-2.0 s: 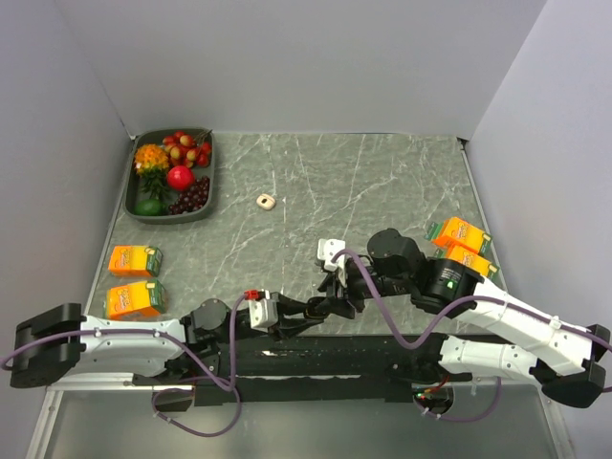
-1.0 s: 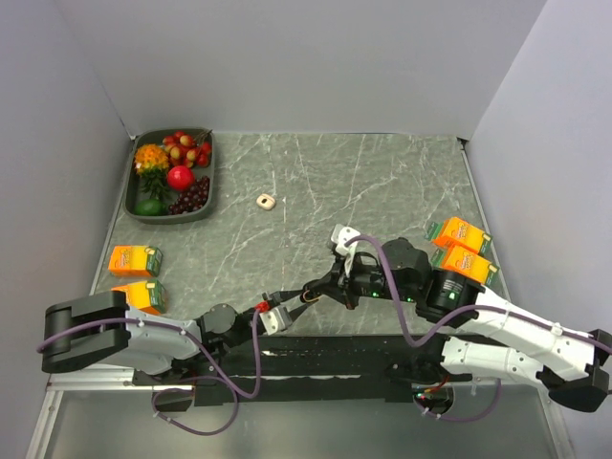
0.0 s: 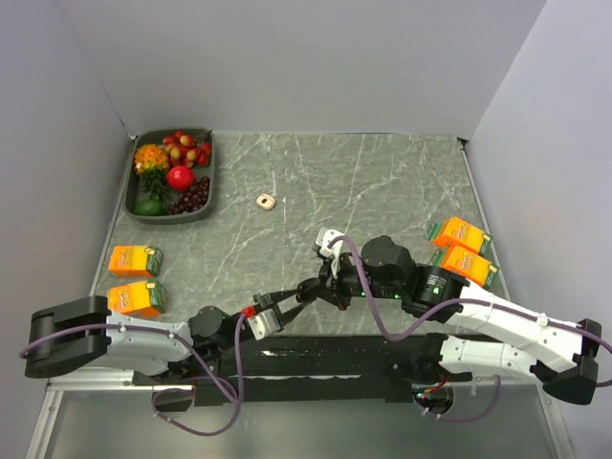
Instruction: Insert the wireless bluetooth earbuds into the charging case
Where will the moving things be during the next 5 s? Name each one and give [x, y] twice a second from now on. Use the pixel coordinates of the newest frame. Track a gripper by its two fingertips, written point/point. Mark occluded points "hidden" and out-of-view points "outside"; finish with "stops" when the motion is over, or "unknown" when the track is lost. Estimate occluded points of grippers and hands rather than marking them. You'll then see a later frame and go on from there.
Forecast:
black charging case: [307, 290] [305, 292] [300, 288] [290, 285] stops
robot's left gripper: [312, 289]/[316, 298] [311, 292]/[315, 300] [306, 287]/[310, 294] [295, 285]/[300, 292] [292, 282]/[297, 290] stops
robot's right gripper: [306, 290]/[306, 290] [305, 291]/[305, 291] [323, 289]/[326, 282] [349, 281]/[363, 277] [342, 281]/[355, 278] [340, 279]/[352, 275] [340, 282]/[350, 278] stops

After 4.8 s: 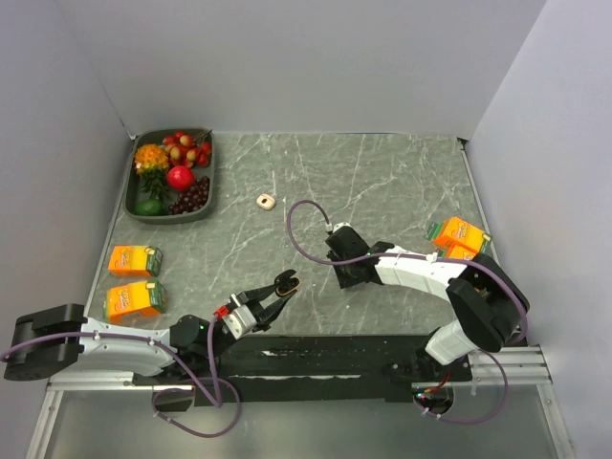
black charging case: [287, 283] [286, 281] [284, 279] [286, 283] [290, 292] [300, 296] [312, 297] stops
black earbud: hidden hidden [360, 277] [354, 282] [344, 289] [337, 296] [330, 302] [325, 302] [321, 300] stops
robot's left gripper: [291, 282]/[296, 289] [291, 281]/[296, 289] [288, 278]/[294, 285] [292, 278]/[297, 286] [296, 292]/[299, 302] [314, 294]/[317, 303] stops
robot's right gripper: [341, 281]/[346, 279] [339, 275]/[343, 273] [333, 245]/[337, 245] [333, 249]/[334, 247] [345, 279]/[343, 275] [342, 295]/[341, 291] [334, 302]/[332, 297] [325, 302]/[324, 297] stops

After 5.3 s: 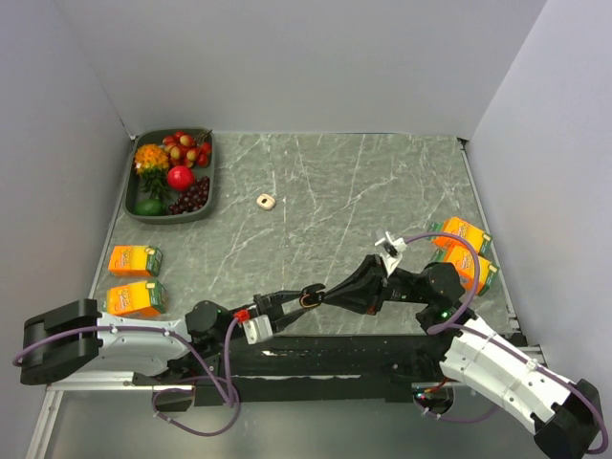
black charging case: [312, 296] [311, 292] [306, 287] [298, 283] [293, 282] [293, 282] [294, 283] [294, 283] [294, 283] [296, 282] [302, 278]
black earbud: [320, 299] [328, 316] [333, 317] [334, 301] [334, 301] [334, 301] hidden [330, 303] [332, 293] [338, 268] [342, 257]
robot's left gripper: [318, 294]/[320, 303] [317, 294]/[319, 303] [308, 286]/[312, 294] [303, 282]/[307, 290] [297, 282]/[302, 289] [297, 281]/[301, 289] [298, 282]/[302, 290] [298, 282]/[302, 290] [298, 282]/[302, 290] [298, 282]/[303, 290] [304, 275]/[309, 282]
robot's right gripper: [324, 297]/[324, 294] [322, 291]/[322, 291] [327, 273]/[329, 270] [335, 284]/[348, 280] [330, 296]/[345, 292] [326, 300]/[339, 296] [328, 302]/[338, 299] [329, 299]/[332, 298] [332, 296]/[334, 296] [342, 261]/[344, 260] [349, 252]/[351, 250]

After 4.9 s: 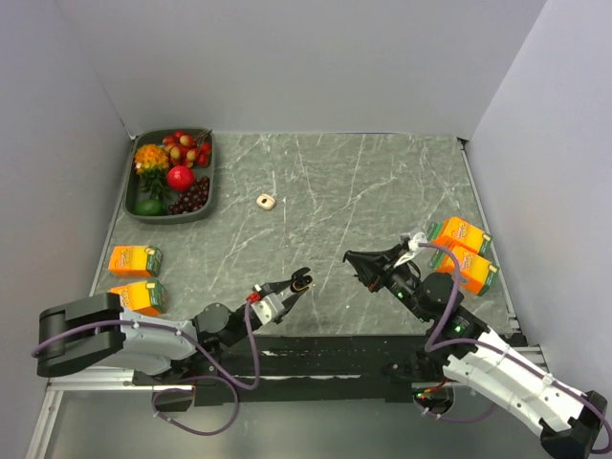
black earbud: [345, 256] [335, 258] [324, 262] [320, 263] [318, 265] [321, 268] [318, 265] stops
robot's right gripper: [349, 254]/[351, 253] [340, 253]/[341, 251] [326, 261]/[328, 258] [319, 261]/[321, 258] [320, 264]/[322, 261] [324, 267]/[325, 264] [319, 265]/[321, 263] stops

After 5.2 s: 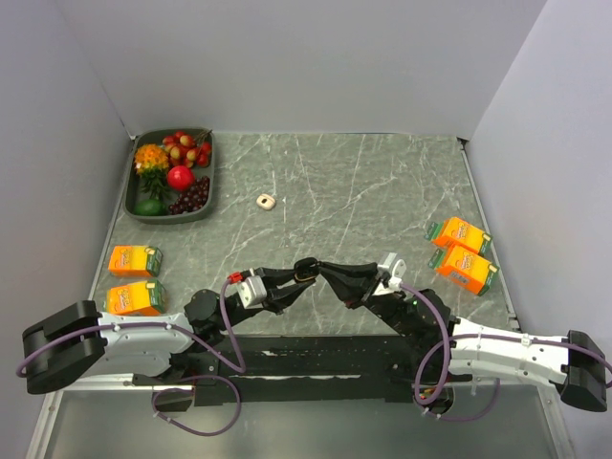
robot's right gripper: [320, 265]/[322, 262] [320, 261]/[322, 259] [319, 261]/[321, 259] [318, 263]/[320, 261] [317, 264]/[319, 262] [311, 271]/[320, 260] [310, 283]/[328, 259] [339, 247]/[339, 247] [322, 255]/[322, 255] [323, 260]/[323, 260] [320, 262]/[320, 262]

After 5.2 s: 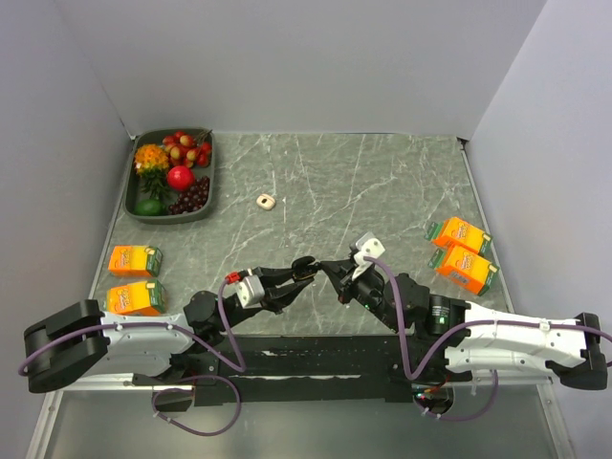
black charging case: [304, 268] [303, 265] [302, 265] [302, 266] [302, 267] [302, 267] [302, 267] [307, 265] [310, 261] [313, 261] [318, 268]
robot's left gripper: [309, 269]/[313, 277] [308, 267]/[313, 275] [307, 266]/[311, 274] [307, 267]/[311, 274] [307, 269]/[311, 276] [307, 269]/[312, 277] [308, 269]/[312, 277] [311, 267]/[316, 275] [318, 261]/[323, 268] [323, 265]/[327, 272] [321, 267]/[326, 274]
robot's right gripper: [320, 263]/[320, 263] [310, 276]/[310, 276] [316, 273]/[330, 259] [310, 273]/[327, 257] [313, 268]/[326, 257] [313, 267]/[320, 261] [315, 265]/[316, 264] [318, 265]/[319, 264] [324, 262]/[325, 261] [295, 267]/[309, 262] [324, 254]/[324, 254]

